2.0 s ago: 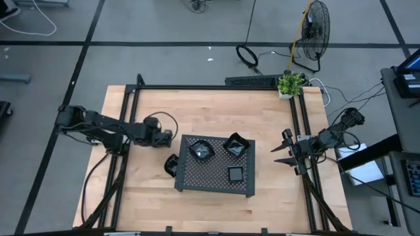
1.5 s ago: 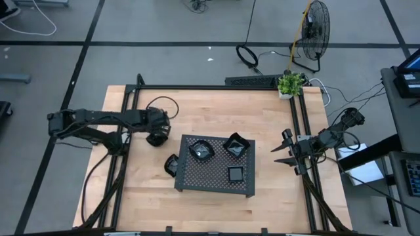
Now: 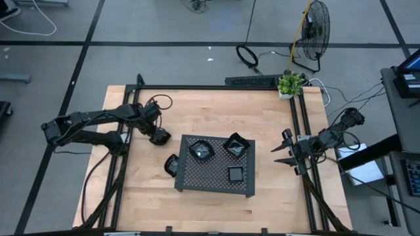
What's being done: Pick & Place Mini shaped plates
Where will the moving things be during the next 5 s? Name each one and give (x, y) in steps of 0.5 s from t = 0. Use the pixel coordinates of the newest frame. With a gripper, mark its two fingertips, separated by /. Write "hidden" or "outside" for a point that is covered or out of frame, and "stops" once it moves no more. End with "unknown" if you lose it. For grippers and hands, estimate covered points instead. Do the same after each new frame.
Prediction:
black rounded mini plate: (160, 136) (171, 124) (182, 112) (191, 126) (198, 146) (200, 147) (201, 149) (201, 149) (205, 150) stops
robot's left gripper: (154, 134)/(154, 134) (157, 125)/(157, 125) (171, 103)/(171, 103) (196, 119)/(196, 119) (201, 136)/(201, 136) (200, 136)/(200, 136) (200, 135)/(200, 137) (162, 128)/(165, 131) (168, 162)/(175, 164) (164, 164)/(170, 166) (161, 160)/(166, 162)

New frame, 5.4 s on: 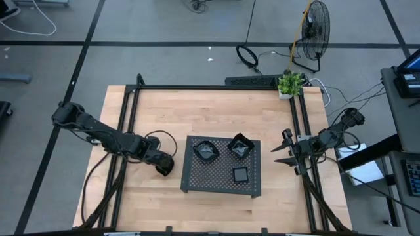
black rounded mini plate: (165, 165) (165, 165) (164, 165) (164, 165) (159, 159) (167, 122) (191, 137) (202, 146) (206, 150) stops
robot's left gripper: (155, 159)/(160, 160) (154, 161)/(159, 162) (153, 162)/(158, 163) (156, 163)/(160, 164) (152, 158)/(152, 158) (155, 117)/(155, 117) (194, 130)/(194, 130) (205, 136)/(205, 137) (204, 141)/(204, 141) (206, 138)/(205, 141) (189, 118)/(189, 121)

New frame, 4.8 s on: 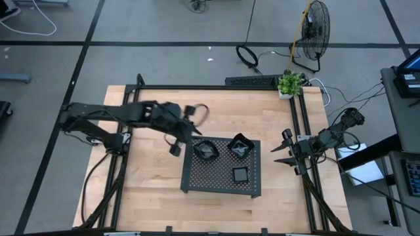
robot's left gripper: (203, 135)/(202, 138) (150, 93)/(151, 97) (120, 95)/(121, 98) (144, 106)/(145, 109) (154, 119)/(155, 121) (159, 123)/(160, 125) stops

